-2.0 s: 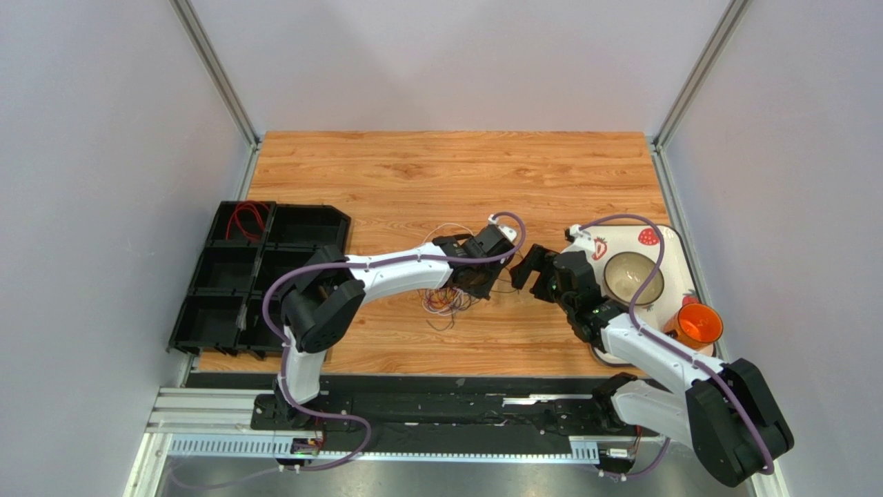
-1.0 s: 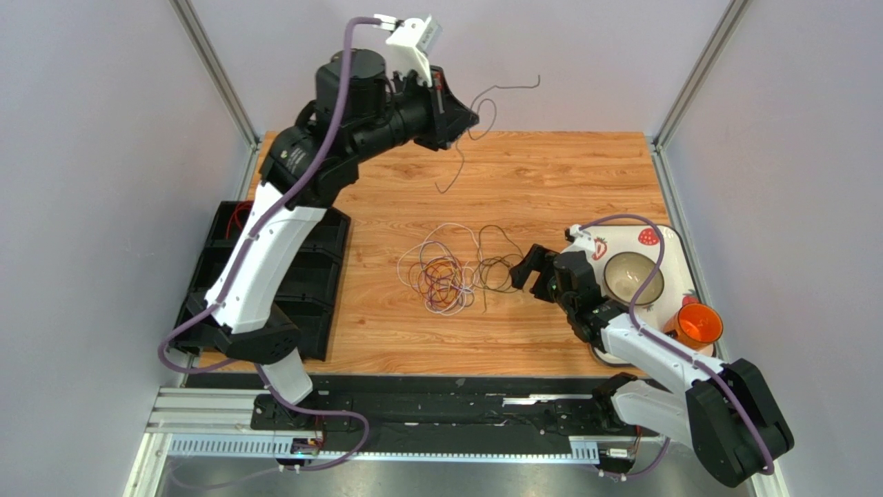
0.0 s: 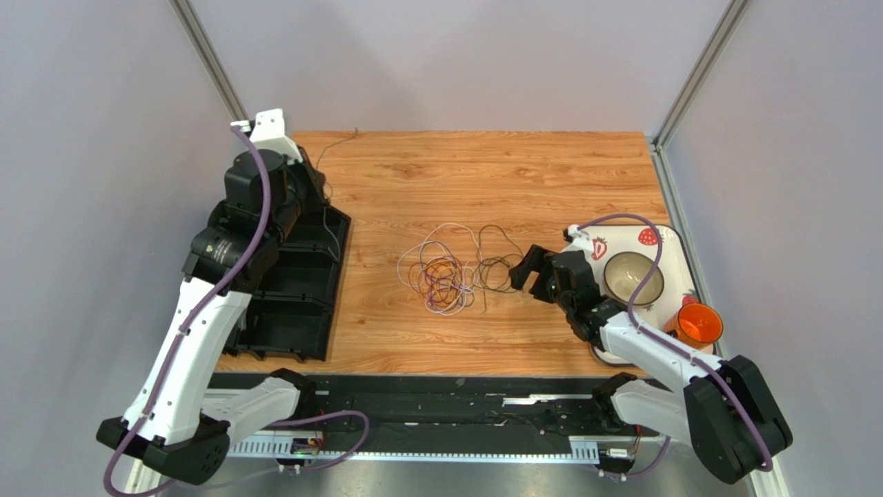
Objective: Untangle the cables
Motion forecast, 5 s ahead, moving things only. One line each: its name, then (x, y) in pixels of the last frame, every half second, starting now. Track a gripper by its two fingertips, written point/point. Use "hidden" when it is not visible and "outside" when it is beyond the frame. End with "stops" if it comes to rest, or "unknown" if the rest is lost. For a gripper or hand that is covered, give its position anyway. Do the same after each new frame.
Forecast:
thin dark brown cable: (331, 186) (319, 177) (307, 201) (302, 223) (305, 230) stops
red cable: (440, 282) (440, 282) (440, 282) (440, 282) (440, 282) (440, 282) (440, 282) (440, 282) (440, 275) (441, 249) (431, 210)
robot's left gripper: (324, 175)/(324, 175) (309, 162)/(309, 162) (291, 185)/(291, 185) (286, 200)/(286, 200) (305, 233)/(305, 233) (307, 232)/(316, 223) (303, 224)/(314, 215) (308, 260)/(321, 255) stops
robot's right gripper: (511, 271)/(542, 281) (510, 272)/(541, 282) (509, 272)/(540, 281) (508, 272)/(539, 281) (508, 271)/(538, 280) (505, 273)/(535, 281) (450, 262)/(483, 262) (442, 284)/(465, 284) (442, 274)/(442, 274) (433, 188)/(434, 188) (441, 157)/(441, 157)

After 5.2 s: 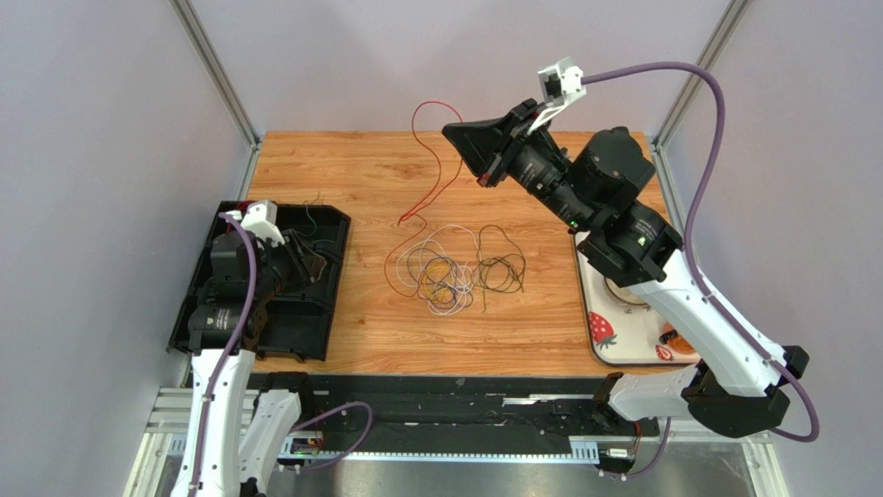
red cable: (426, 193) (419, 265) (405, 296) (402, 300) stops
robot's left gripper: (312, 263)/(324, 260) (324, 262)/(339, 260) (330, 264)/(344, 263) (331, 264)/(344, 263) (338, 273)/(352, 272) (364, 286)/(381, 289) (391, 287)/(409, 294) (399, 287)/(415, 295) (396, 294)/(413, 302) (395, 296)/(413, 301) (410, 297)/(410, 297)
robot's right gripper: (447, 126)/(447, 126) (455, 241)/(456, 241) (407, 275)/(407, 275) (407, 300)/(407, 300) (401, 289)/(415, 283) (465, 266)/(482, 264) (486, 298)/(502, 297) (480, 300)/(495, 298) stops

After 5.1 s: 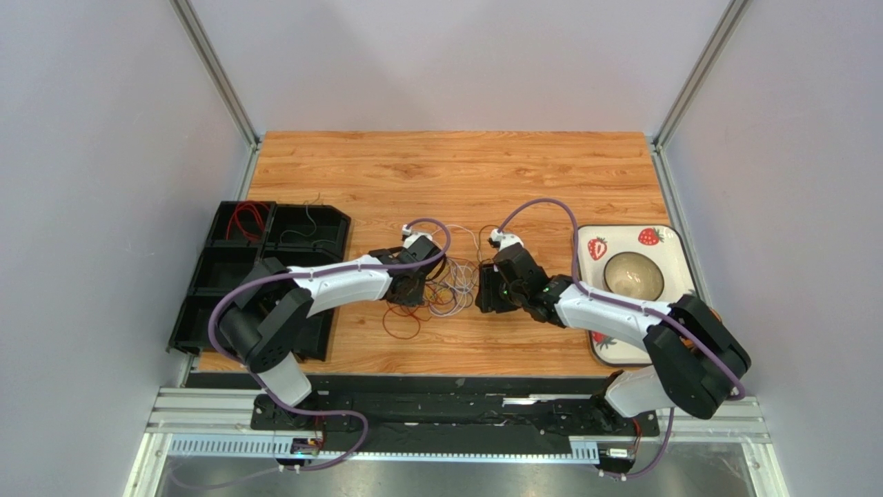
red cable: (404, 304) (399, 289) (378, 263) (352, 225) (336, 207) (322, 205) (294, 200) (273, 207) (279, 219) (294, 221) (305, 224)
robot's left gripper: (409, 299)/(409, 299) (410, 275)/(410, 275) (377, 240)/(377, 240) (330, 185)/(330, 185) (301, 111)/(301, 111) (272, 126)/(272, 126) (221, 112)/(221, 112) (218, 151)/(218, 151) (208, 168)/(208, 168) (264, 175)/(264, 175) (278, 183)/(278, 183)

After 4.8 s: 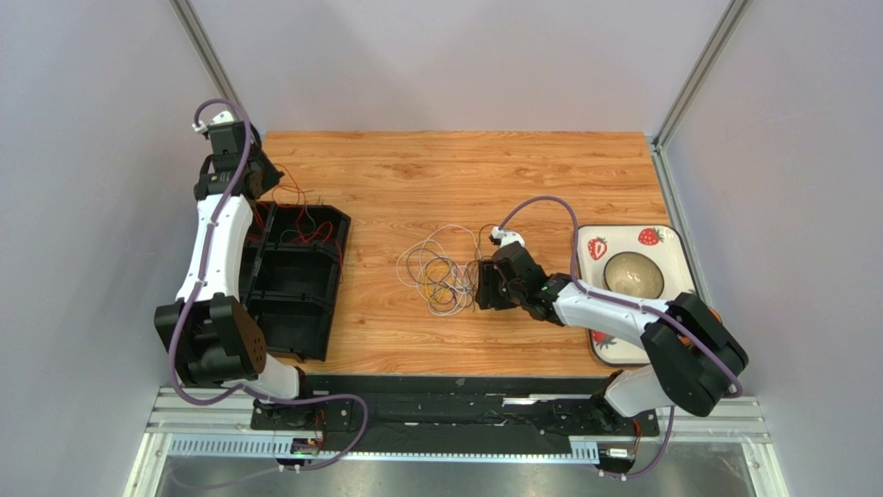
robot's left gripper: (272, 177)/(272, 177) (290, 208)/(290, 208) (291, 221)/(296, 217) (282, 206)/(293, 200) (320, 247)/(332, 244) (336, 259)/(343, 258) (332, 224)/(332, 224) (303, 208)/(303, 208) (297, 209)/(297, 209) (309, 223)/(309, 223) (307, 217)/(317, 215)

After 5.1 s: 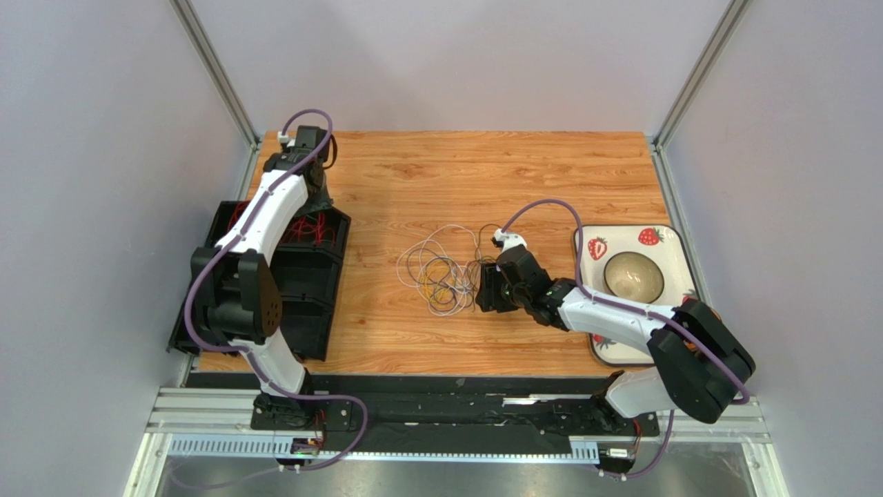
thin dark brown cable: (487, 273) (487, 273) (487, 273) (487, 273) (487, 273) (487, 273) (488, 272) (491, 266) (480, 244) (473, 260) (476, 280)
robot's left gripper: (305, 214)/(317, 211) (332, 238)/(346, 237) (377, 288)/(407, 292) (416, 285)/(440, 290) (463, 275)/(482, 283) (474, 262)/(489, 270) (473, 251)/(492, 262) (483, 255)/(483, 255) (471, 198)/(471, 198) (432, 265)/(432, 265) (442, 290)/(459, 301)
robot's right gripper: (477, 300)/(492, 298) (477, 300)/(492, 297) (489, 295)/(505, 294) (489, 294)/(516, 295) (507, 283)/(535, 289) (511, 286)/(538, 294) (506, 286)/(533, 293) stops

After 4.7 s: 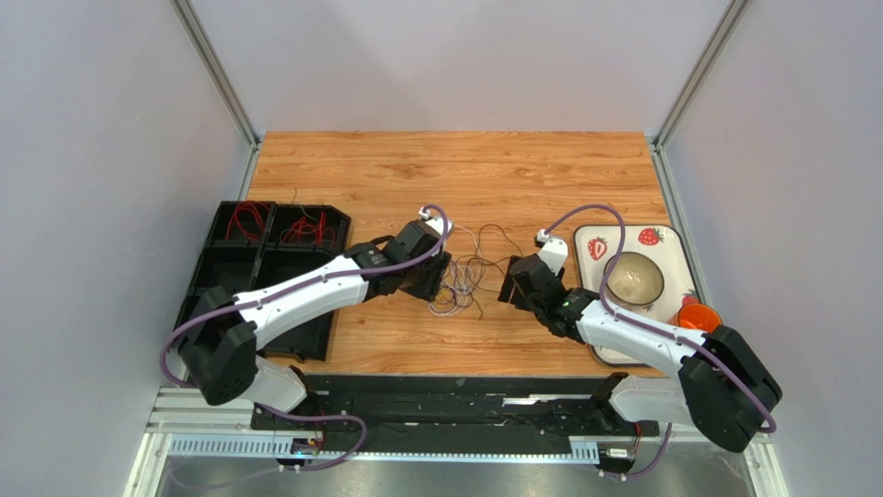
thin dark brown cable: (473, 280) (477, 280) (479, 280) (479, 280) (480, 278) (487, 271) (486, 253) (435, 215) (378, 201) (314, 246) (309, 255)
robot's left gripper: (423, 285)/(438, 291) (461, 283)/(477, 293) (479, 288)/(495, 298) (482, 285)/(492, 291) (484, 286)/(484, 286) (491, 273)/(491, 273) (489, 229)/(489, 229) (421, 144)/(421, 144) (363, 183)/(363, 183) (311, 232)/(311, 232) (301, 250)/(301, 250)

